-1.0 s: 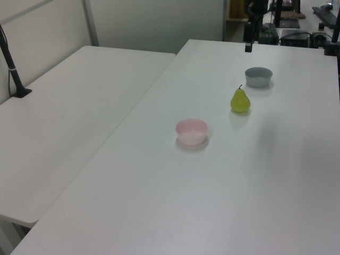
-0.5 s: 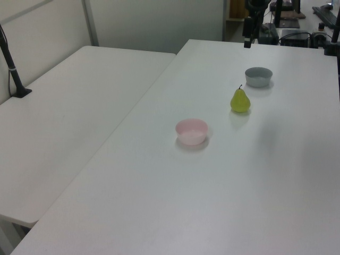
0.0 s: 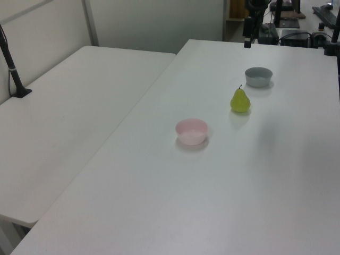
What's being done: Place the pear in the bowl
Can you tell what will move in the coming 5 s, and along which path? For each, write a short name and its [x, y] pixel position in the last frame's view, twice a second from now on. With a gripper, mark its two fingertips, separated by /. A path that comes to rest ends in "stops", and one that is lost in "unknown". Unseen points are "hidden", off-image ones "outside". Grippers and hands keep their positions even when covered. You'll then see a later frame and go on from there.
green pear: [240, 101] [240, 101] [240, 101] [240, 101] [241, 101] [240, 100] [242, 81] [244, 53] [223, 64] [199, 92] [194, 113]
gripper: [255, 38]/[248, 47] [251, 47]/[247, 57] [244, 72]/[241, 83] [244, 91]/[243, 103] [243, 96]/[242, 108] [243, 97]/[243, 107] [245, 78]/[244, 87] [250, 49]/[248, 58] [228, 63]/[223, 73] [203, 91]/[195, 101] [199, 113]/[191, 124]

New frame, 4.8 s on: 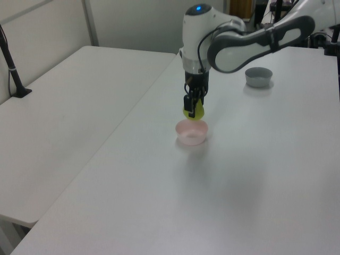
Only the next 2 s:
green pear: [193, 108] [194, 122] [192, 125] [190, 127] [190, 127]
gripper: [200, 105]/[192, 116] [200, 118]/[192, 130] [199, 118]/[191, 130] [199, 98]/[189, 111] [239, 45]/[230, 56]

